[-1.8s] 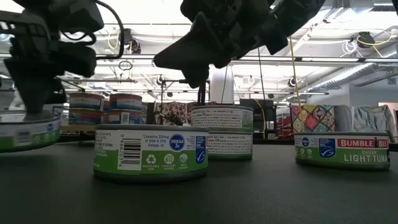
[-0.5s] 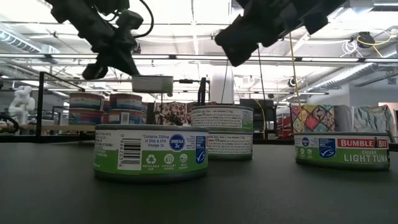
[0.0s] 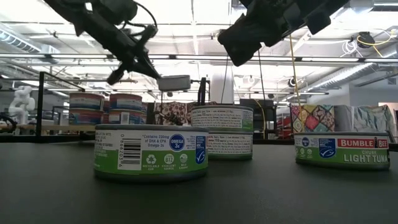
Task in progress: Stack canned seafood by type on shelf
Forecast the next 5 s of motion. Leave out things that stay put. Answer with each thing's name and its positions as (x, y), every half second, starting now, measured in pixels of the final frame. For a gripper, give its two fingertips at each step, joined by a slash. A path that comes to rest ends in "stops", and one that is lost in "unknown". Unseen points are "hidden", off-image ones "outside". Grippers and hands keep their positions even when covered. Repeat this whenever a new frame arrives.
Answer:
green and white tuna can: (174, 83) (180, 90) (182, 98) (181, 104) (179, 110) (177, 117) (175, 121) (173, 123) stops
left gripper: (159, 80)/(162, 78) (166, 86)/(168, 85) (169, 94)/(172, 92) (169, 100)/(172, 98) (170, 105)/(172, 103) (170, 111)/(173, 109) (168, 115)/(171, 113) (167, 117)/(170, 116) (166, 118)/(169, 116) (169, 111)/(172, 109) (170, 101)/(173, 99)
right gripper: (218, 40)/(237, 67) (218, 40)/(237, 67) (217, 45)/(237, 69) (215, 54)/(236, 73) (214, 65)/(236, 79) (213, 77)/(234, 89) (211, 85)/(233, 95) (210, 85)/(233, 95) (210, 85)/(233, 95) (211, 86)/(234, 96) (218, 83)/(227, 95)

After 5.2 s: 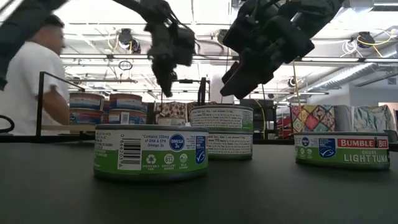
green and white tuna can: (172, 124) (172, 124) (172, 124) (172, 124) (172, 124) (172, 124) (172, 124) (171, 121) (171, 115) stops
left gripper: (169, 98)/(172, 96) (169, 97)/(173, 94) (171, 112)/(174, 109) (173, 120)/(176, 117) (173, 119)/(176, 115) (173, 121)/(176, 118) (173, 122)/(175, 119) (171, 117)/(174, 115) (171, 105)/(174, 103) (171, 98)/(174, 96) (171, 101)/(174, 99)
right gripper: (222, 81)/(221, 95) (223, 78)/(219, 92) (224, 81)/(219, 98) (225, 84)/(219, 102) (225, 85)/(220, 103) (225, 85)/(220, 103) (225, 85)/(220, 103) (225, 85)/(220, 103) (225, 85)/(220, 102) stops

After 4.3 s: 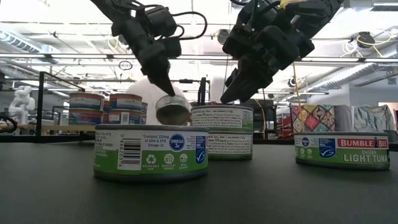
green and white tuna can: (173, 111) (172, 112) (171, 113) (171, 115) (171, 120) (172, 123) stops
left gripper: (172, 97)/(175, 95) (171, 100)/(174, 98) (170, 103)/(173, 101) (170, 109)/(173, 106) (172, 116)/(175, 113) (172, 117)/(176, 115) (171, 93)/(174, 91) (155, 56)/(164, 48) (155, 43)/(168, 31) (200, 67)/(206, 58) (201, 107)/(213, 93)
right gripper: (225, 85)/(221, 102) (225, 83)/(221, 100) (224, 82)/(220, 98) (224, 81)/(220, 97) (224, 81)/(221, 97) (224, 81)/(221, 97) (224, 82)/(221, 98) (229, 64)/(237, 83) (250, 32)/(274, 57) (277, 26)/(303, 50) (280, 25)/(306, 50)

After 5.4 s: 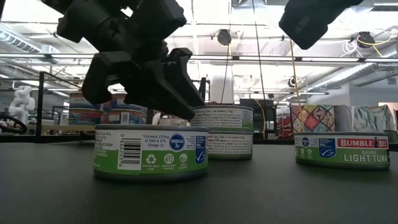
green and white tuna can: (222, 119) (217, 111) (212, 103) (203, 82) (184, 78) (178, 84) (176, 93) (174, 102) (173, 111) (173, 114) (173, 114)
green and white tuna can: (221, 146) (214, 145) (207, 144) stops
left gripper: (193, 118)/(205, 105) (197, 104)/(206, 95) (202, 91)/(207, 85) (197, 69)/(201, 64) (181, 67)/(186, 63) (177, 75)/(181, 72) (176, 86)/(180, 83) (175, 96)/(178, 94) (174, 108)/(178, 106) stops
right gripper: (279, 25)/(304, 50) (277, 25)/(302, 50) (276, 25)/(300, 50) (275, 26)/(300, 50) (275, 26)/(300, 50) (265, 33)/(290, 54) (251, 42)/(277, 59) (240, 51)/(267, 63) (240, 57)/(267, 65) stops

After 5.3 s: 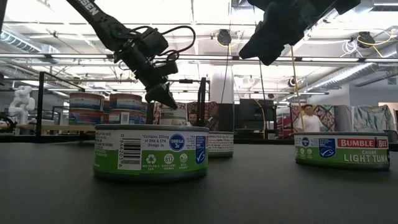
green and white tuna can: (206, 144) (206, 144) (206, 144) (206, 144) (206, 144) (206, 144) (206, 144) (206, 144) (205, 144) (203, 136) (198, 121)
left gripper: (174, 110)/(177, 107) (176, 88)/(179, 85) (170, 70)/(174, 66) (183, 77)/(188, 72) (198, 75)/(202, 70) (211, 69)/(215, 64) (196, 119)/(208, 109) (192, 137)/(205, 126) (196, 135)/(204, 129) (197, 126)/(202, 121) (193, 111)/(198, 105)
right gripper: (239, 56)/(267, 65) (239, 56)/(267, 65) (239, 55)/(267, 65) (239, 52)/(267, 64) (247, 66)/(265, 74) (257, 83)/(262, 86) (251, 75)/(254, 78) stops

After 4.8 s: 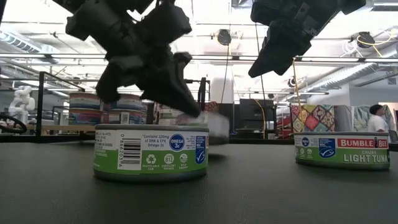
green and white tuna can: (201, 128) (193, 111) (185, 102) (174, 99) (169, 113) (166, 118) (167, 120) stops
left gripper: (196, 118)/(201, 113) (188, 100)/(193, 95) (181, 91)/(185, 86) (173, 90)/(177, 86) (168, 106)/(172, 102) (167, 110)/(171, 107) (168, 109)/(172, 106) (169, 109)/(173, 105) (142, 101)/(155, 98) (96, 88)/(124, 87) (50, 75)/(93, 76)
right gripper: (249, 74)/(252, 78) (249, 75)/(252, 78) (249, 75)/(253, 79) (249, 75)/(253, 79) (249, 75)/(253, 79) (249, 75)/(253, 79) (249, 75)/(253, 79) (249, 75)/(253, 79) (251, 66)/(259, 74) (254, 49)/(268, 66) (257, 33)/(278, 58)

